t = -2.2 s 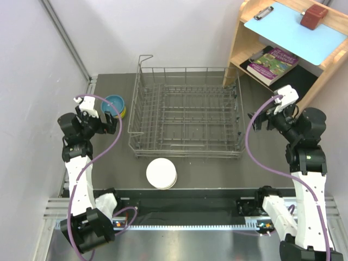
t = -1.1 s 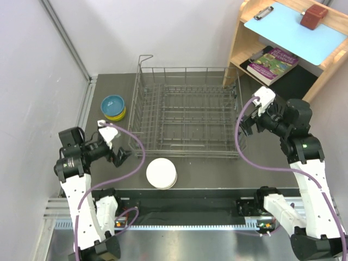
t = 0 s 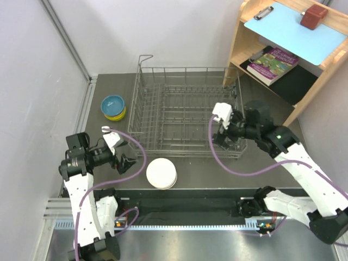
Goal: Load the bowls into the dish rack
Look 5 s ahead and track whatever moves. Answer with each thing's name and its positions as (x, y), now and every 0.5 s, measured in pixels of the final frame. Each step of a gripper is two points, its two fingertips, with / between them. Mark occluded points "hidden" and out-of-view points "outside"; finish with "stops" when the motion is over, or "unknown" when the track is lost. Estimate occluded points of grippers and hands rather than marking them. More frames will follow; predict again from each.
robot's left gripper: (128, 143)/(138, 159) (103, 128)/(122, 136) (83, 125)/(104, 124) (71, 127)/(93, 122) (70, 126)/(92, 122) (70, 126)/(92, 121) (70, 125)/(91, 120) stops
robot's right gripper: (212, 140)/(221, 120) (182, 151)/(185, 129) (155, 166)/(158, 145) (142, 183)/(147, 163) (148, 182)/(153, 166) (147, 184)/(150, 174) (150, 183)/(152, 177) (151, 180)/(152, 179) (153, 180)/(153, 180) (153, 178)/(153, 177) (153, 178)/(153, 177)

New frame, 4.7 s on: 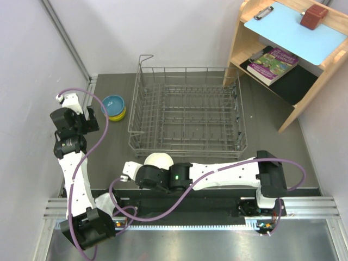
white bowl: (158, 167) hidden (152, 147) (154, 137) (163, 102) (158, 91) (155, 94) (153, 97) (150, 100) stops
robot's left gripper: (71, 124)/(93, 120) (72, 123)/(94, 119) (74, 122)/(96, 119) (76, 122)/(97, 119) (82, 121)/(103, 121) (85, 123)/(105, 124) (86, 126)/(107, 128) (89, 128)/(109, 130) stops
robot's right gripper: (152, 177)/(153, 177) (151, 174)/(151, 174) (150, 161)/(150, 160) (152, 145)/(152, 144) (160, 101)/(161, 101) (157, 86)/(157, 86) (156, 89)/(156, 89) (155, 90)/(155, 91) (152, 95)/(152, 95) (155, 95)/(155, 95) (160, 97)/(160, 97)

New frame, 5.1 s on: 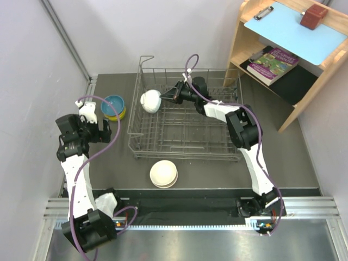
white bowl: (151, 101) (153, 103) (154, 103) (154, 103) (154, 103) (154, 103) (153, 108) (152, 118) (151, 126) (151, 126) (150, 129)
robot's left gripper: (91, 129)/(111, 131) (92, 129)/(111, 131) (92, 129)/(111, 131) (94, 129)/(113, 132) (95, 129)/(114, 132) (96, 130)/(115, 133) (97, 133)/(116, 135) stops
robot's right gripper: (161, 97)/(162, 97) (165, 100)/(167, 101) (164, 100)/(169, 102) (162, 100)/(166, 102) (158, 82)/(160, 83) (157, 91)/(162, 91) (152, 98)/(158, 97) (152, 105)/(159, 102) (155, 105)/(163, 99) (153, 97)/(161, 89) (155, 121)/(161, 112)

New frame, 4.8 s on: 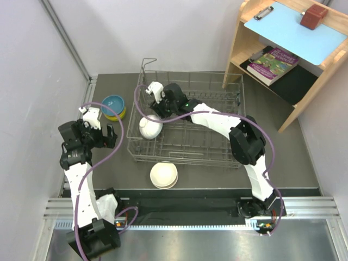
white bowl: (151, 127) (150, 136) (149, 140) (149, 140) (149, 139) (151, 131) stops
grey wire dish rack: (188, 119) (188, 119) (188, 119) (188, 119) (188, 118) (190, 111) stops
robot's left gripper: (98, 132)/(117, 135) (98, 131)/(117, 135) (104, 131)/(121, 139) (111, 136)/(127, 147) (112, 136)/(128, 147) (113, 137)/(128, 148) (114, 140)/(129, 150) (113, 138)/(129, 149) (113, 138)/(129, 149) (111, 138)/(128, 148) (108, 138)/(126, 147)
robot's right gripper: (156, 115)/(162, 106) (156, 120)/(162, 112) (162, 109)/(168, 99) (169, 168)/(166, 156) (181, 182)/(177, 171) (189, 170)/(188, 159) (178, 171)/(175, 161) (168, 182)/(164, 172) (167, 190)/(163, 180) (168, 191)/(165, 183) (164, 190)/(162, 183)

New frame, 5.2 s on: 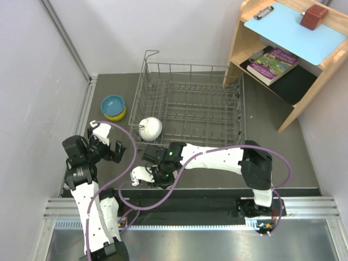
tan bowl with cream interior: (163, 174) (162, 173) (159, 172) (154, 167) (146, 152) (144, 136) (152, 116) (161, 97) (167, 88) (166, 86) (162, 86)
robot's left gripper: (108, 138)/(126, 146) (101, 135)/(120, 141) (89, 124)/(111, 128) (87, 124)/(110, 127) (88, 126)/(110, 129) (88, 126)/(110, 129) (89, 127)/(111, 130) (89, 128)/(111, 130) (86, 132)/(108, 134) (81, 137)/(104, 140) (79, 141)/(102, 144)
robot's right gripper: (164, 188)/(163, 186) (164, 187)/(163, 185) (163, 184)/(163, 183) (156, 180)/(156, 179) (147, 158)/(147, 157) (144, 143)/(144, 142) (151, 125)/(151, 124) (160, 99)/(161, 98) (165, 87)/(165, 87) (168, 77)/(169, 77) (166, 81)/(166, 82)

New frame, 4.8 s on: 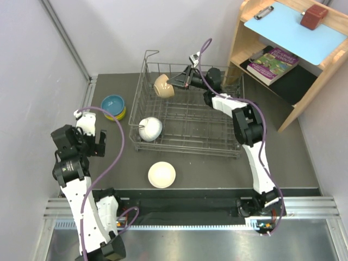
tan bowl with cream interior: (164, 86) (160, 87) (154, 93) (152, 95) (153, 94) (154, 95) (155, 96) (157, 97) (157, 97) (156, 100) (156, 104)
robot's left gripper: (79, 140)/(102, 143) (80, 141)/(102, 144) (80, 144)/(102, 147) (80, 144)/(103, 147) (81, 146)/(103, 149) (81, 145)/(103, 149) (82, 146)/(104, 149) (84, 148)/(106, 151) (87, 149)/(108, 153) (84, 149)/(106, 152) (85, 151)/(106, 154)
robot's right gripper: (167, 81)/(167, 81) (163, 80)/(163, 80) (157, 88)/(157, 89) (157, 91)/(157, 91) (160, 89)/(160, 89) (163, 89)/(166, 90) (163, 91)/(167, 92) (167, 98)/(171, 98) (163, 88)/(164, 88) (159, 87)/(159, 87) (158, 93)/(158, 93)

